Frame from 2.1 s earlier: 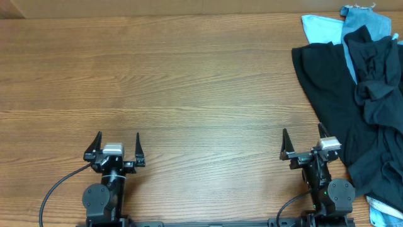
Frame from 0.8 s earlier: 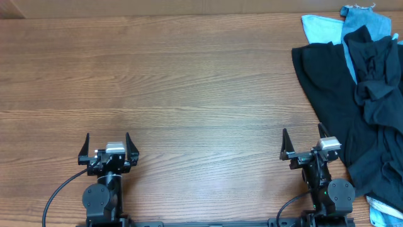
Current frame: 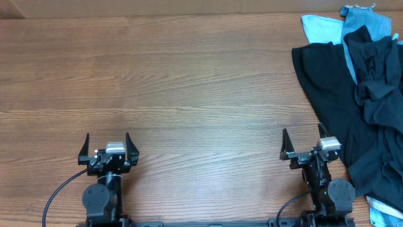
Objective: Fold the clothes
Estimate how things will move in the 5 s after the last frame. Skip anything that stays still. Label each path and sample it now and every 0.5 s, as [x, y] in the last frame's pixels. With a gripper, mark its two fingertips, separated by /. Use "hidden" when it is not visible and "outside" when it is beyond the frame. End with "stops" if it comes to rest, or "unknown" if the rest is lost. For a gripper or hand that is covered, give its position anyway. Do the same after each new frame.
dark Nike T-shirt: [382, 104] [382, 104] [382, 104] [382, 104] [382, 104] [374, 104] [357, 102] [315, 129] [297, 137] [297, 134] [291, 131]
robot's left gripper: [89, 135]/[125, 133] [91, 136]/[126, 133] [81, 127]/[121, 125] [78, 111]/[121, 111] [77, 105]/[118, 104] [78, 103]/[120, 102] [78, 102]/[120, 102] [78, 102]/[120, 101] [76, 97]/[119, 97] [80, 96]/[122, 97] [80, 97]/[122, 98]
robot's right gripper: [284, 130]/[318, 124] [290, 128]/[322, 126] [301, 99]/[337, 102] [353, 53]/[389, 67] [379, 84]/[402, 104] [377, 87]/[379, 89] [342, 41]/[342, 41] [179, 85]/[181, 84] [237, 64]/[257, 63] [248, 106]/[269, 107] [235, 120]/[236, 120]

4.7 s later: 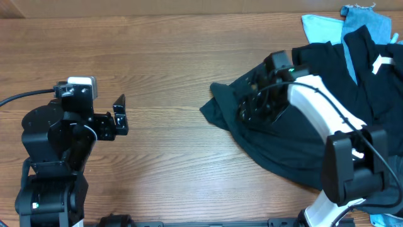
dark Nike T-shirt: [297, 134] [288, 129] [267, 126] [241, 124] [225, 122] [225, 122] [197, 123] [150, 127] stops
robot's left gripper: [80, 96]/[122, 97] [80, 97]/[122, 98] [80, 97]/[122, 98] [85, 92]/[127, 94] [113, 81]/[146, 83] [153, 108]/[180, 116] [144, 120]/[144, 120] [81, 136]/[96, 126] [133, 73]/[161, 72] [130, 60]/[156, 62] [139, 63]/[153, 65]
robot's right gripper: [237, 118]/[256, 117] [227, 115]/[228, 115] [160, 109]/[164, 106] [240, 89]/[266, 90] [254, 97]/[281, 98] [283, 90]/[316, 94] [288, 90]/[321, 96] [279, 104]/[310, 109] [260, 119]/[285, 124] stops

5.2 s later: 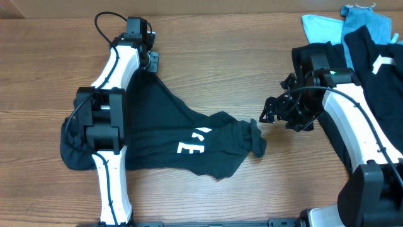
dark Nike T-shirt: [150, 127] [146, 124] [143, 120] [139, 116] [139, 116] [139, 117] [143, 119] [151, 122] [153, 123] [156, 119] [168, 101]
robot's left gripper: [146, 66]/[146, 66] [116, 49]/[116, 49] [86, 34]/[86, 34] [80, 27]/[80, 27] [81, 29]/[81, 29] [81, 29]/[81, 29] [81, 30]/[81, 30] [80, 28]/[81, 28] [81, 30]/[81, 30] [81, 30]/[81, 30] [57, 24]/[58, 24]
robot's right gripper: [261, 121]/[286, 126] [260, 123]/[287, 128] [231, 111]/[255, 104] [227, 132]/[247, 126] [219, 134]/[234, 129] [225, 130]/[236, 127] [237, 141]/[237, 141] [254, 171]/[270, 167] [230, 105]/[250, 103] [236, 109]/[252, 110] [273, 62]/[273, 62]

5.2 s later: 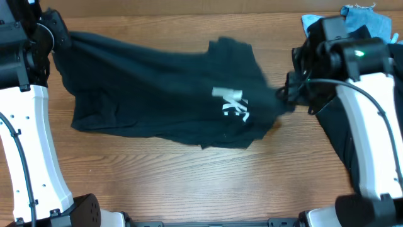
dark Nike T-shirt: [173, 93] [162, 101] [152, 108] [152, 108] [152, 108] [153, 107] [158, 104] [163, 99] [169, 95] [177, 46] [193, 27]
robot's left gripper: [47, 29]/[47, 29] [50, 32]/[50, 32] [52, 34]/[52, 34] [52, 35]/[53, 35] [55, 37]/[55, 37] [55, 37]/[55, 37] [54, 34]/[54, 34] [13, 21]/[13, 21] [10, 18]/[10, 18] outside [59, 31]/[59, 31]
robot's right gripper: [286, 99]/[295, 100] [262, 95]/[283, 96] [218, 104]/[232, 102] [212, 97]/[224, 95] [215, 92]/[217, 92] [224, 93]/[224, 93] [245, 53]/[245, 53] [345, 20]/[345, 20] [322, 5]/[322, 5] outside [309, 25]/[309, 25]

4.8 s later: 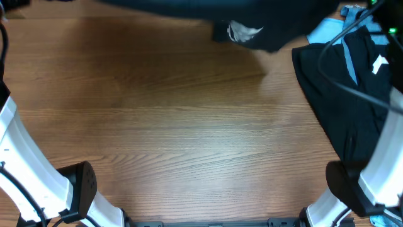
dark Nike T-shirt: [201, 3] [181, 62] [182, 76] [184, 89] [184, 88] [183, 89] stops
robot's left gripper: outside [85, 66]/[85, 66] [87, 111]/[87, 111] [69, 145]/[70, 145] [61, 129]/[61, 129] [72, 112]/[72, 112] [71, 117]/[88, 109] [59, 114]/[85, 99] [73, 75]/[73, 75] [99, 89]/[99, 89] [100, 84]/[100, 84]
robot's right gripper: outside [292, 65]/[292, 65] [290, 100]/[290, 100] [310, 125]/[310, 125] [300, 102]/[301, 102] [285, 92]/[285, 92] [281, 93]/[290, 94] [262, 111]/[265, 111] [259, 113]/[261, 113] [257, 115]/[259, 115] [256, 117]/[257, 117]

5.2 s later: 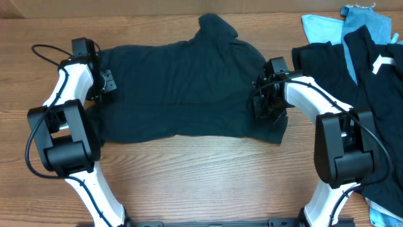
dark Nike T-shirt: [183, 91] [182, 89] [181, 86] [181, 86] [181, 86] [179, 85] [179, 84] stops
robot's left gripper: [105, 92]/[105, 92] [94, 80]/[94, 80] [86, 77]/[86, 77] [85, 78]/[85, 78] [87, 81]/[87, 81] [64, 81]/[64, 81] [81, 106]/[88, 101] [87, 105]/[87, 105] [87, 80]/[88, 79] [79, 92]/[88, 85] [62, 102]/[63, 101]

